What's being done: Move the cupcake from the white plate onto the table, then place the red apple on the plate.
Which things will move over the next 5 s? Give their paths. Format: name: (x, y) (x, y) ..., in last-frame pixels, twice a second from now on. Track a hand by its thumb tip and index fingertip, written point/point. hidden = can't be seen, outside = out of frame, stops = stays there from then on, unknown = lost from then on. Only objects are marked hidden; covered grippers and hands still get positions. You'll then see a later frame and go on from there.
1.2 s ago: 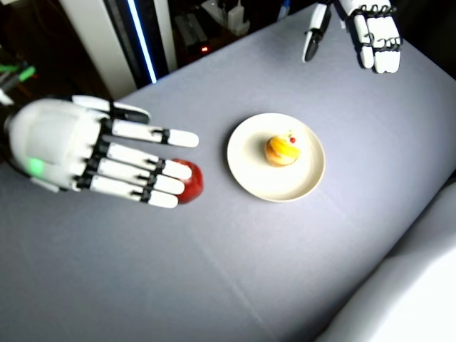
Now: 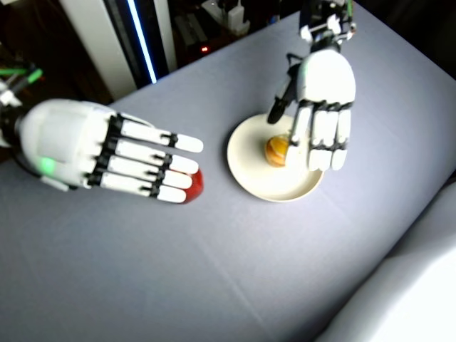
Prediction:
cupcake with yellow frosting: (282, 150) (285, 143) (308, 126) (315, 108) (323, 90) stops
left white robot hand: (154, 131)/(202, 146) (154, 132)/(201, 148) (154, 133)/(200, 149) (154, 134)/(199, 149) (153, 134)/(199, 150) (155, 133)/(200, 148) (154, 135)/(200, 148) (169, 148)/(210, 163) (184, 162)/(220, 178) (237, 138)/(262, 149) (277, 123)/(299, 127)
right white robot hand: (271, 122)/(291, 166) (274, 127)/(288, 157) (295, 116)/(308, 140) (301, 101)/(315, 121) (308, 86)/(323, 102) (304, 82)/(327, 104) (291, 70)/(335, 92) (290, 64)/(337, 82) (290, 59)/(339, 71) (291, 58)/(340, 70) (291, 57)/(340, 67)

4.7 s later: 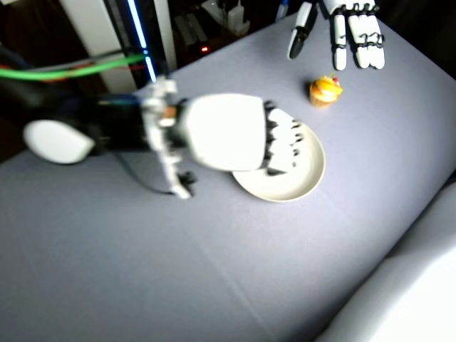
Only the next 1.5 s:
left white robot hand: (271, 120)/(297, 128) (280, 125)/(301, 126) (257, 119)/(315, 126) (244, 115)/(323, 126)
right white robot hand: (292, 58)/(340, 69) (290, 57)/(341, 65) (293, 56)/(347, 60) (294, 55)/(351, 57)

